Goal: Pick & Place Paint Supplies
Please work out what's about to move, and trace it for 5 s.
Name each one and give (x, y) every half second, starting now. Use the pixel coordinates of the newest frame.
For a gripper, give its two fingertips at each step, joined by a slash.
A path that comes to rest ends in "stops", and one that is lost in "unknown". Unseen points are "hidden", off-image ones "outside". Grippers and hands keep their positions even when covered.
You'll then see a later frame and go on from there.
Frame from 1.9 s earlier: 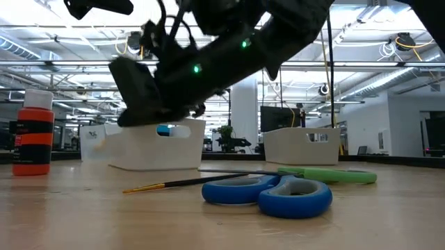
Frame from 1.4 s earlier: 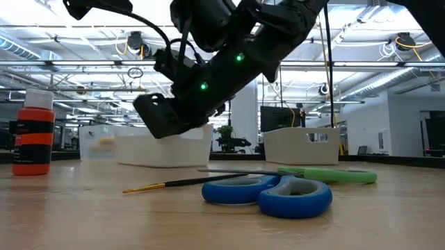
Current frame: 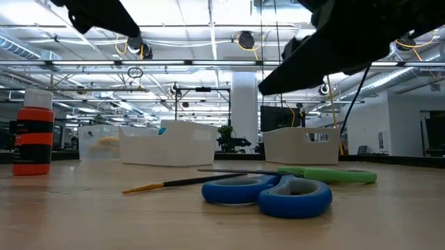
blue scissors: (270, 193) (270, 193) (270, 184) (243, 101) (227, 31) (238, 8) hidden (224, 1) (221, 3) (167, 2) (137, 43)
green scissors: (310, 175) (310, 175) (334, 173) (402, 145) (391, 185) stops
robot's left gripper: (140, 30)/(140, 27) (144, 37)/(143, 34) (143, 38)/(143, 35) (143, 38)/(143, 35) (147, 33)/(147, 30) outside outside outside outside outside (148, 30)/(149, 30)
robot's right gripper: (269, 78)/(256, 90) (230, 158)/(222, 154) (238, 192)/(236, 190) (205, 93)/(205, 93) (183, 12)/(183, 13) outside outside outside outside outside outside

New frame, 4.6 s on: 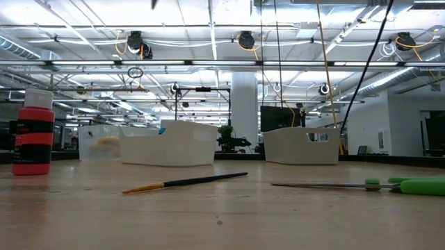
blue scissors: (154, 1) (133, 53) (132, 98) (135, 124) hidden hidden hidden hidden hidden hidden hidden
red-orange paint bottle: (34, 134) (34, 134) (34, 134) (34, 134) (34, 134) (39, 131) (65, 114) (91, 98) (145, 62) (153, 112) (139, 137)
robot's left gripper: outside (132, 53)/(134, 53) (132, 107)/(134, 108) (115, 132)/(123, 134) (108, 95)/(121, 91) (54, 73)/(58, 52) (36, 109)/(40, 101) (71, 96)/(75, 92) (140, 46)/(144, 43) (150, 98)/(154, 96) (137, 122)/(142, 121)
robot's right gripper: outside outside outside outside outside outside outside outside outside/(262, 4) (262, 43)/(262, 48) (263, 44)/(263, 49)

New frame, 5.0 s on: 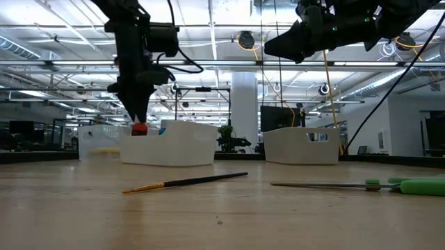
brown-orange paint bottle: hidden hidden hidden hidden hidden hidden hidden (408, 47) (273, 66) (259, 72) (259, 72)
robot's left gripper: (137, 122)/(142, 121) (134, 125)/(145, 125) (165, 69)/(175, 54) (176, 64)/(180, 39) (179, 58)/(184, 28) (179, 58)/(184, 27) (179, 58)/(185, 25) (188, 49)/(193, 13) (252, 50)/(257, 26) (261, 62)/(265, 47) (264, 52)/(266, 42)
robot's right gripper: (263, 44)/(263, 49) (263, 43)/(263, 48) outside outside/(444, 36) outside outside outside outside (260, 64)/(259, 70) (250, 70)/(249, 75) (250, 70)/(249, 74)

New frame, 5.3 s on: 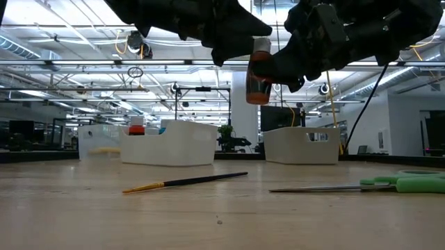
brown-orange paint bottle: (259, 72) (235, 78) (211, 84) (191, 96) (191, 127) (196, 138) stops
black-handled paintbrush: (186, 183) (186, 183) (186, 183) (186, 183) (186, 183) (186, 183) (187, 182) (189, 181) (192, 180) (201, 179) (207, 179)
robot's left gripper: (267, 46)/(270, 29) (274, 58)/(276, 49) (238, 39)/(241, 32) (194, 81)/(198, 77) (200, 114)/(203, 112) (199, 125)/(206, 121) (193, 93)/(198, 73) (184, 116)/(165, 84) (136, 204)/(120, 195) (114, 170)/(114, 170) (149, 146)/(148, 146)
robot's right gripper: (250, 70)/(249, 74) (252, 74)/(251, 78) (257, 74)/(255, 86) (257, 71)/(254, 87) (255, 69)/(253, 84) (255, 72)/(253, 86) (256, 73)/(254, 87) (255, 65)/(253, 83) (267, 15)/(257, 43) stops

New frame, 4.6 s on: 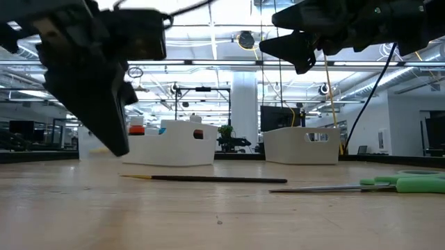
robot's left gripper: (124, 154)/(124, 153) (151, 146)/(150, 146) (136, 167)/(136, 167) (133, 175)/(132, 175) (130, 184)/(130, 185) (123, 196)/(123, 196) (127, 194)/(127, 194) (130, 192)/(130, 192) (153, 149)/(153, 148) (150, 173)/(150, 173) (151, 172)/(150, 172)
robot's right gripper: (268, 18)/(257, 43) (268, 18)/(257, 43) (268, 18)/(257, 43) (274, 37)/(263, 59) (262, 143)/(252, 143) (263, 201)/(255, 191) (282, 242)/(282, 242) (252, 199)/(252, 199) (239, 189)/(238, 188) (240, 189)/(239, 188) (235, 184)/(234, 184)

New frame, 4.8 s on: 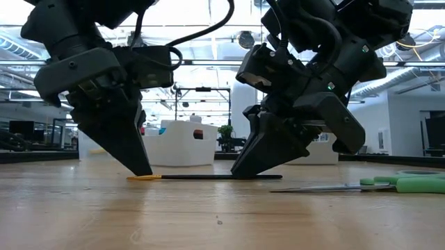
black-handled paintbrush: (205, 177) (203, 177) (201, 177) (195, 176) (195, 177) (195, 177) (198, 177) (203, 178) (203, 178) (204, 178) (209, 179)
robot's left gripper: (148, 175)/(147, 175) (152, 159)/(152, 158) (150, 142)/(150, 141) (130, 175)/(130, 175) (141, 154)/(141, 154) (142, 156)/(142, 156) (135, 174)/(135, 174) (130, 186)/(130, 185) (122, 192)/(122, 192) (120, 194)/(120, 194) (120, 202)/(119, 203)
robot's right gripper: (239, 188)/(239, 188) (232, 182)/(229, 179) (222, 155)/(217, 151) (222, 135)/(215, 134) (222, 135)/(215, 134) (222, 135)/(215, 134) (223, 135)/(216, 134) (238, 147)/(229, 144) (291, 161)/(290, 167) (286, 170)/(288, 188) (305, 185)/(296, 204)

